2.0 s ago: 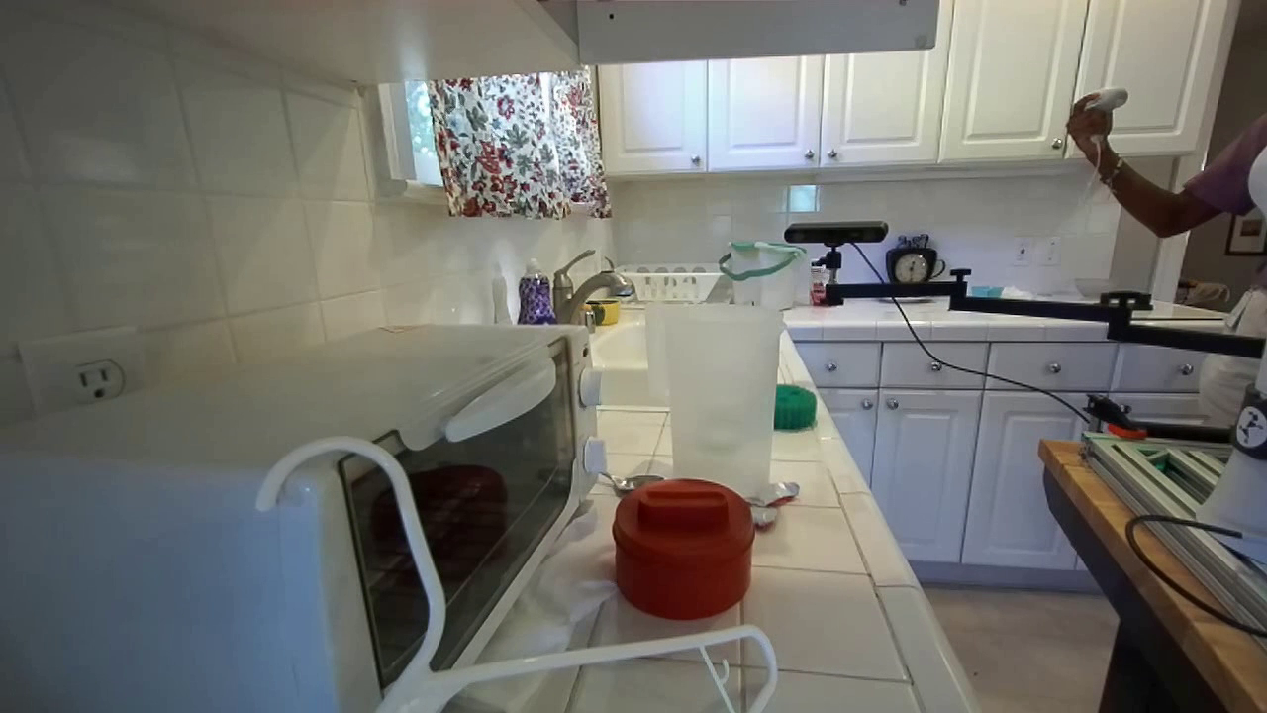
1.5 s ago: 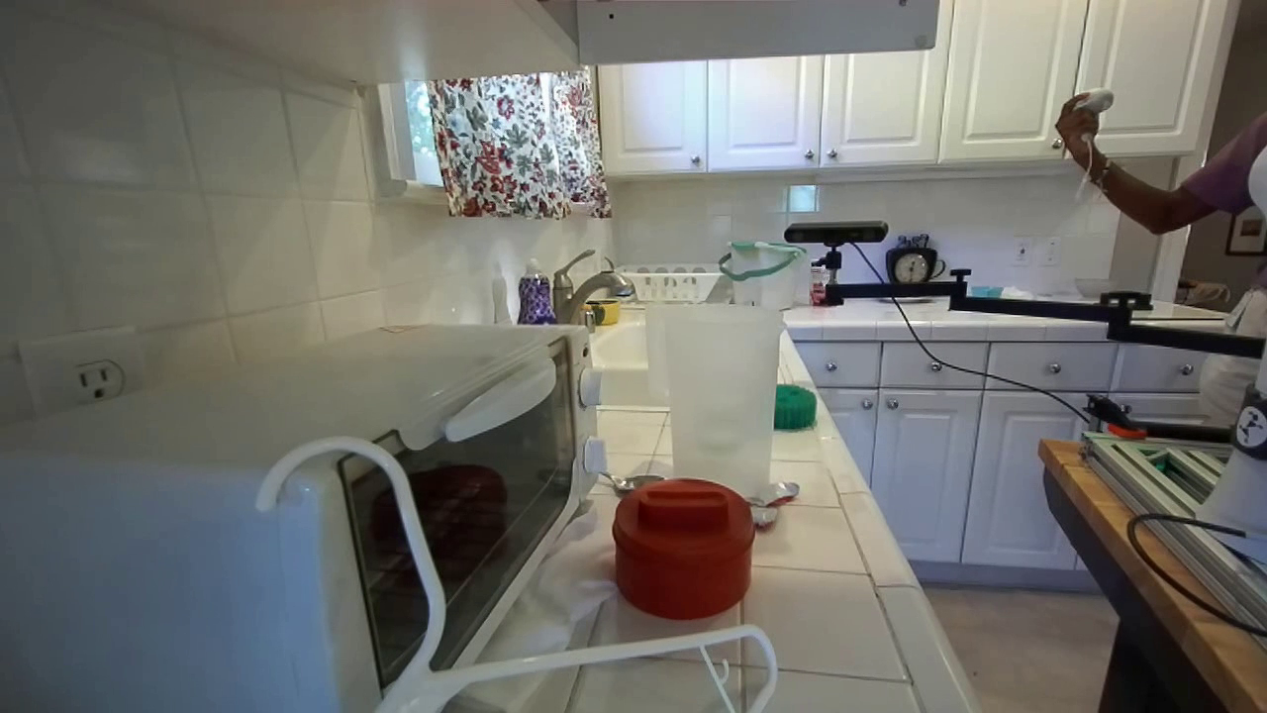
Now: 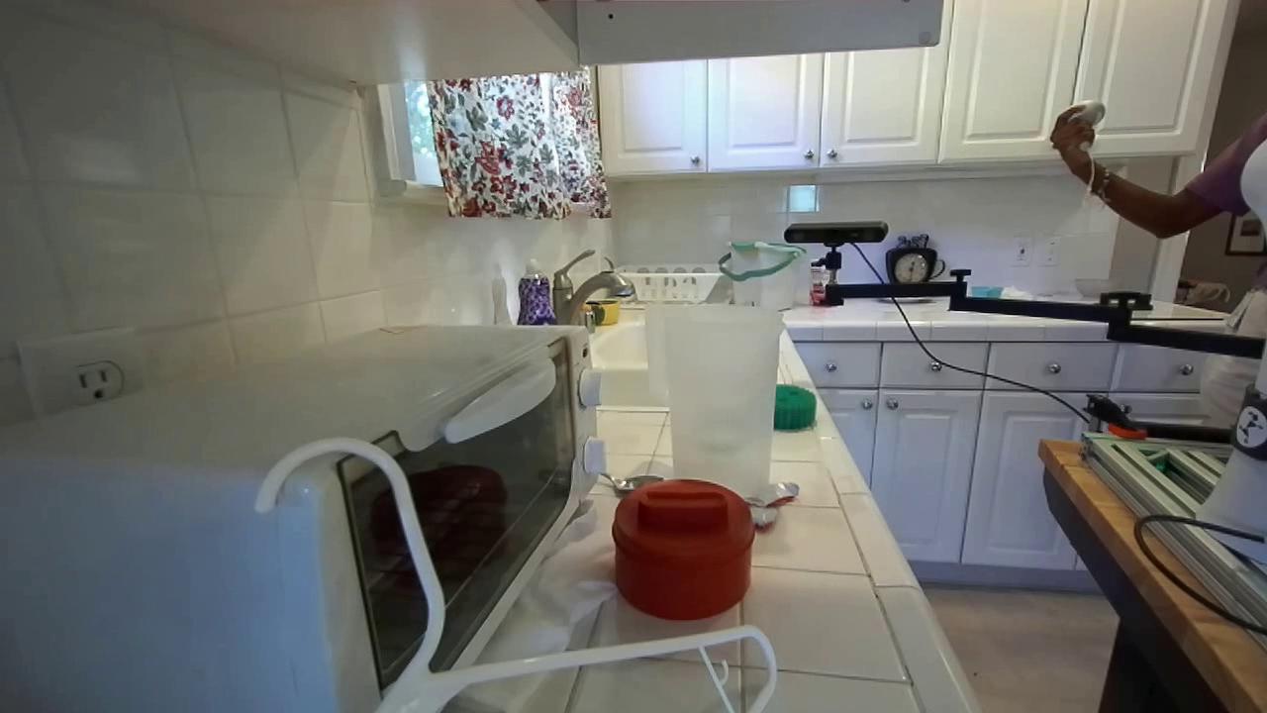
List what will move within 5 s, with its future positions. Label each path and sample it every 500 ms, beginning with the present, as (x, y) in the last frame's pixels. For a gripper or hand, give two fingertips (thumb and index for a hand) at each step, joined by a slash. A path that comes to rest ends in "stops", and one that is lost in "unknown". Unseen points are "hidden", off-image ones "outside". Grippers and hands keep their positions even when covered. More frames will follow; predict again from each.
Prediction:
white cabinet door: (760, 28) (761, 26) (762, 24) (745, 22) (703, 22) (674, 22) (660, 22) (653, 22) (644, 22) (634, 22) (625, 22)
white VR controller: (1083, 123) (1099, 122) (1115, 121) (1117, 123) (1125, 123) (1128, 123) (1143, 119) (1164, 114) (1190, 106) (1217, 98) (1245, 90)
human hand: (1081, 111)/(1059, 117) (1097, 109)/(1075, 116) (1113, 107)/(1091, 115) (1115, 109)/(1093, 117) (1123, 109)/(1099, 119) (1127, 109)/(1103, 117) (1143, 105)/(1118, 114) (1164, 98)/(1138, 110) (1191, 91)/(1164, 102) (1219, 84)/(1192, 93) (1247, 78)/(1221, 86)

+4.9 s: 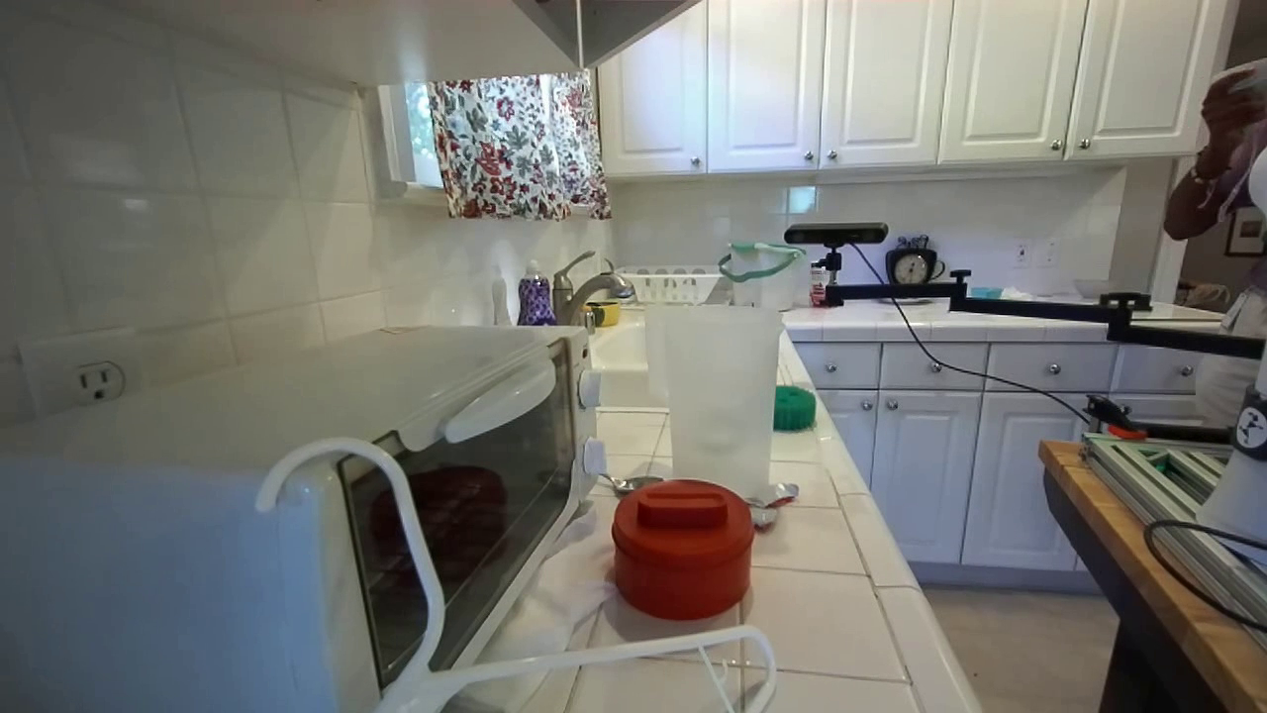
white cabinet door: (626, 22) (617, 24) (611, 24) (608, 24) (604, 26) (602, 26) (598, 28) (595, 28) (584, 27) (572, 24) (570, 24)
human hand: (1243, 77)/(1216, 85) (1265, 80)/(1251, 94) (1265, 82)/(1251, 96) (1264, 85)/(1246, 99) (1261, 87)/(1242, 103) (1260, 89)/(1241, 105) (1259, 93)/(1239, 110) (1257, 93)/(1237, 111) (1258, 93)/(1238, 111) (1260, 93)/(1242, 112) (1251, 99)/(1225, 121)

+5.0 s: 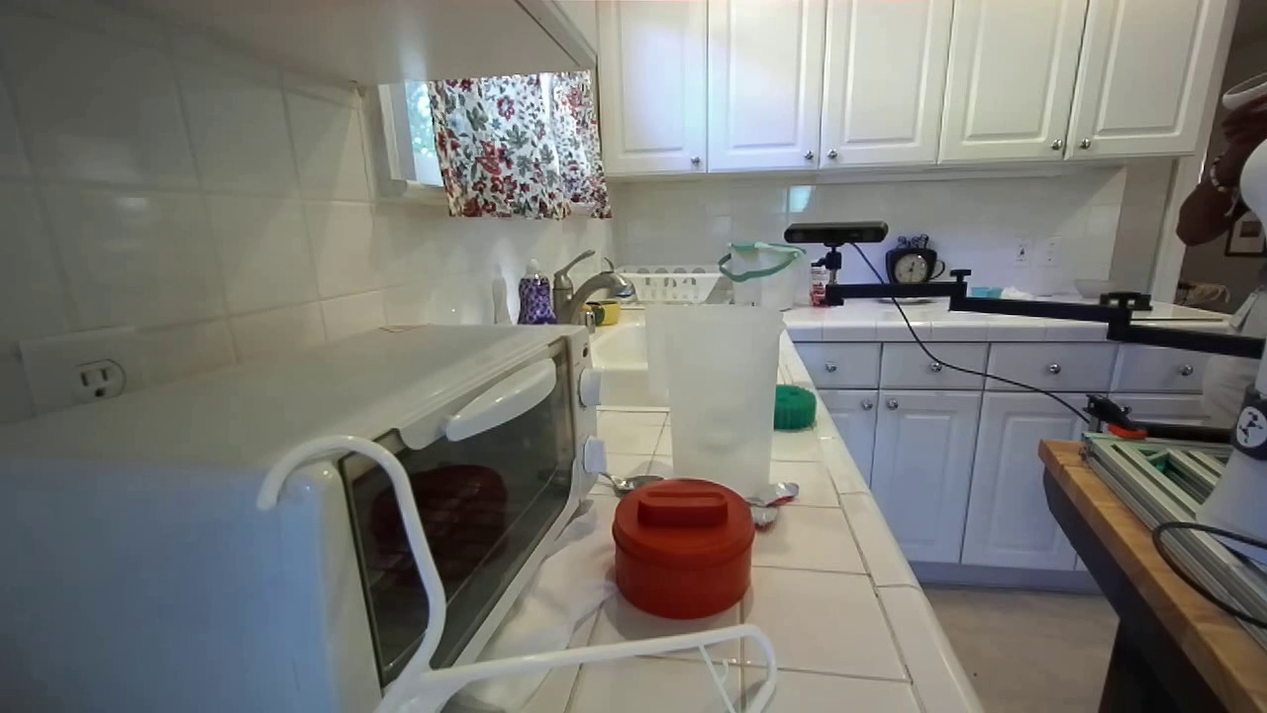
white VR controller: (1245, 103) (1203, 165) (1193, 223) (1207, 238) (1223, 199) (1228, 221) (1238, 243) (1254, 268) (1262, 276) (1263, 285) (1262, 293)
human hand: (1251, 99)/(1225, 121) (1208, 165)/(1177, 186) (1199, 222)/(1168, 246) (1213, 238)/(1185, 262) (1227, 202)/(1206, 221) (1232, 223)/(1206, 245) (1239, 243)/(1216, 262) (1254, 266)/(1234, 281) (1259, 269)/(1239, 283) outside outside
gripper: outside outside outside (726, 114)/(733, 84) (725, 208)/(729, 201) (719, 212)/(722, 207) (690, 311)/(682, 323) (688, 389)/(682, 411) (715, 419)/(723, 456) (699, 439)/(710, 484) (689, 450)/(695, 496)

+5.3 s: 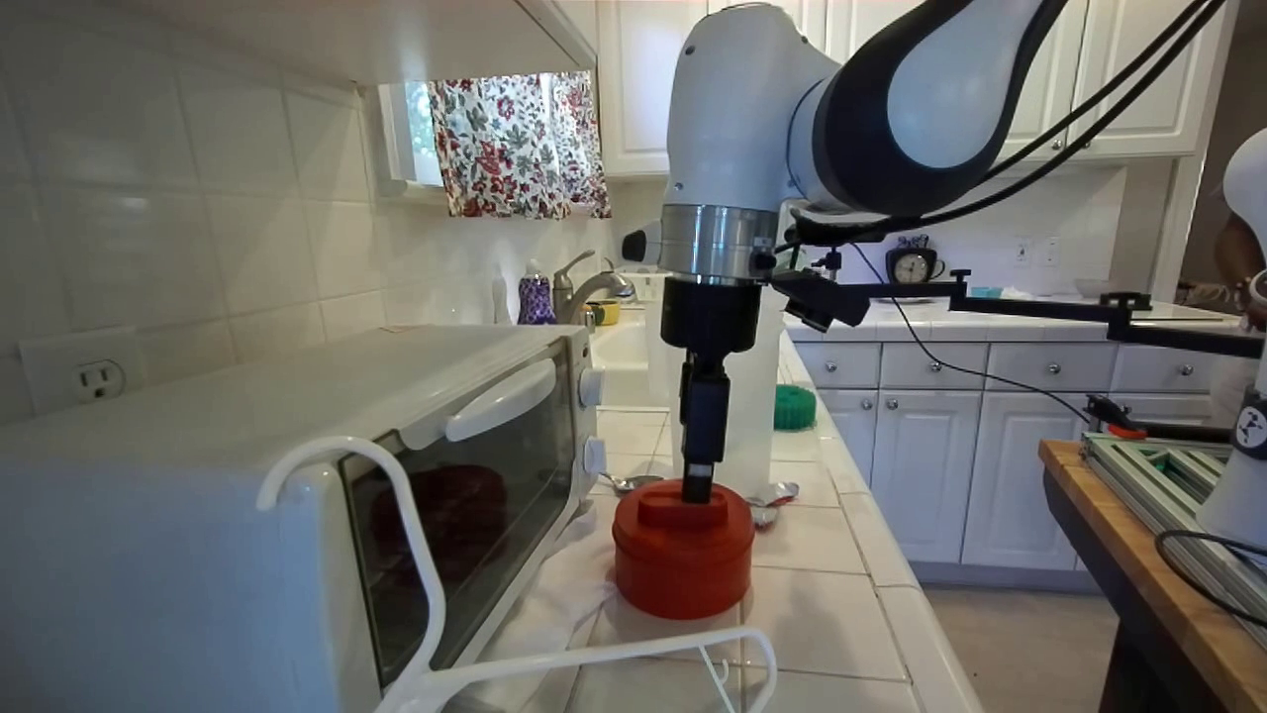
red pitcher lid: (683, 549) (683, 549) (683, 549) (697, 530) (711, 511) (727, 396) (731, 276) (721, 195) (714, 176) (714, 190) (704, 203)
white VR controller: (1261, 295) (1261, 300) (1261, 305) hidden hidden (1237, 214) (1218, 180) (1192, 160) (1221, 155) (1204, 173) (1187, 184)
human hand: outside outside outside outside outside (1239, 214)/(1217, 228) (1218, 182)/(1189, 197) (1191, 165)/(1159, 181) (1220, 161)/(1191, 176) (1204, 176)/(1176, 193) (1190, 186)/(1162, 203)
gripper: (691, 453)/(696, 499) (691, 461)/(695, 509) (692, 481)/(696, 525) (688, 501)/(689, 517) (713, 467)/(714, 484) (729, 336)/(732, 348) (740, 230)/(742, 237) (739, 146)/(735, 147) (729, 141)/(723, 140) (731, 156)/(723, 155) (720, 180)/(710, 175)

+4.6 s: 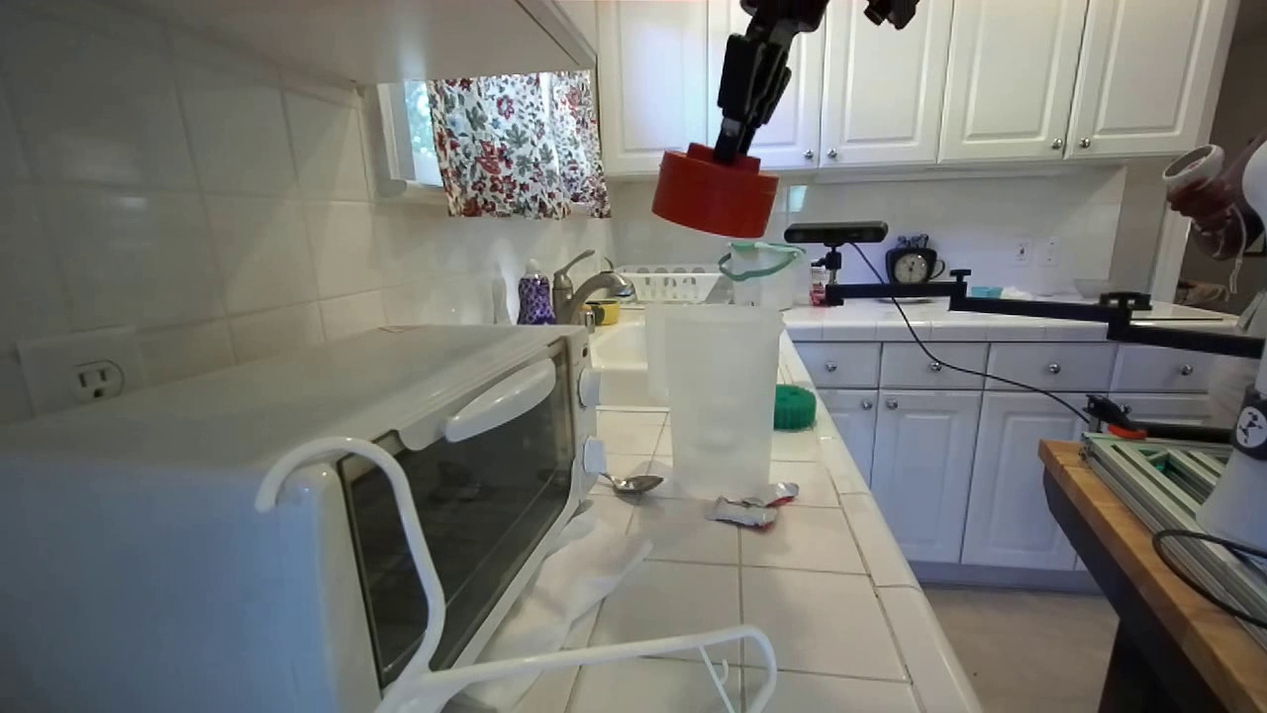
red pitcher lid: (715, 194) (702, 205) (723, 226) (721, 244) (720, 269) (715, 278) (717, 283) stops
white VR controller: (1196, 178) (1185, 186) (1182, 196) (1178, 210) (1178, 216) (1182, 220) (1183, 222) (1180, 221) (1176, 218) (1184, 207) (1205, 189)
human hand: (1196, 180)/(1168, 198) (1188, 188)/(1161, 204) (1186, 198)/(1158, 216) (1182, 212)/(1154, 232) (1182, 218)/(1153, 238) (1186, 222)/(1157, 242) (1187, 224)/(1160, 244) (1184, 223)/(1156, 243) (1180, 220)/(1152, 240) (1188, 210)/(1160, 230) (1208, 193)/(1180, 214)
gripper: (730, 162)/(722, 161) (719, 181)/(709, 175) (739, 202)/(729, 197) (738, 221)/(728, 215) (735, 244)/(725, 240) (733, 253)/(722, 249) (733, 259)/(723, 255) (733, 260)/(723, 256) (733, 260)/(723, 257) (738, 258)/(720, 252) (748, 251)/(716, 239)

